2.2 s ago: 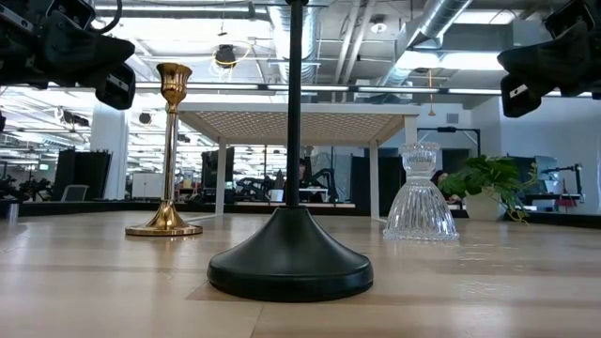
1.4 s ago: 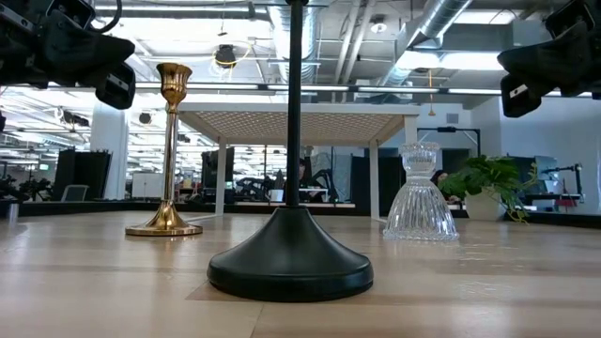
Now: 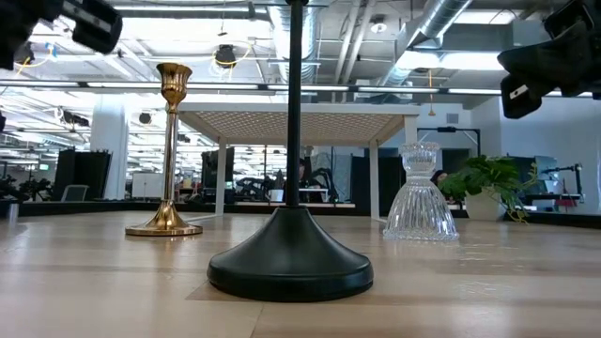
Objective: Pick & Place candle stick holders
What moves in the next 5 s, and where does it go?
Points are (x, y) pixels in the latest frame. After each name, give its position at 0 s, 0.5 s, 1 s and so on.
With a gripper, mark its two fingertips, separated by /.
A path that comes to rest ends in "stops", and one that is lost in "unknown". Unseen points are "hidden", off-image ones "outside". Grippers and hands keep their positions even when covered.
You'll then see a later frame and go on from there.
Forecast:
right gripper: (498, 57)/(501, 61) (496, 58)/(499, 62) (492, 60)/(495, 63) (488, 63)/(491, 66) (481, 68)/(483, 72) (476, 72)/(479, 75) stops

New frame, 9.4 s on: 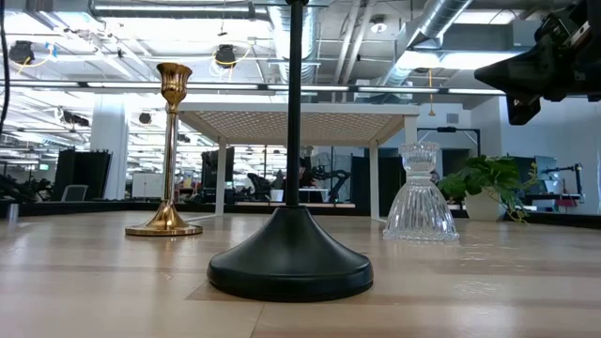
black candlestick holder: hidden (66, 50) (77, 78) (53, 91) (44, 92) (129, 84) (195, 68) (256, 50) (306, 35) (302, 43) (299, 50)
right gripper: (474, 73)/(477, 77) (467, 63)/(470, 66) (436, 37)/(439, 41) (384, 6)/(388, 8) outside (228, 0)/(239, 4) (237, 0)/(248, 4) (248, 0)/(259, 4) (259, 0)/(270, 3) stops

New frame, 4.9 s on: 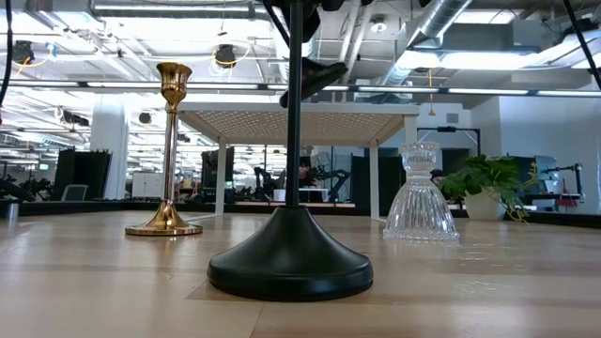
black candlestick holder: (297, 51) (310, 47) (313, 36) (330, 58) (335, 69) (341, 81) (341, 81) (346, 77) (351, 74) stops
right gripper: (260, 0)/(269, 4) (269, 0)/(276, 3) (297, 0)/(302, 3) (318, 49)/(325, 51) (325, 65)/(332, 66) (332, 81)/(340, 82) (332, 81)/(340, 82) (332, 89)/(352, 90) (338, 95)/(367, 96) (352, 61)/(380, 65) (372, 8)/(380, 23)

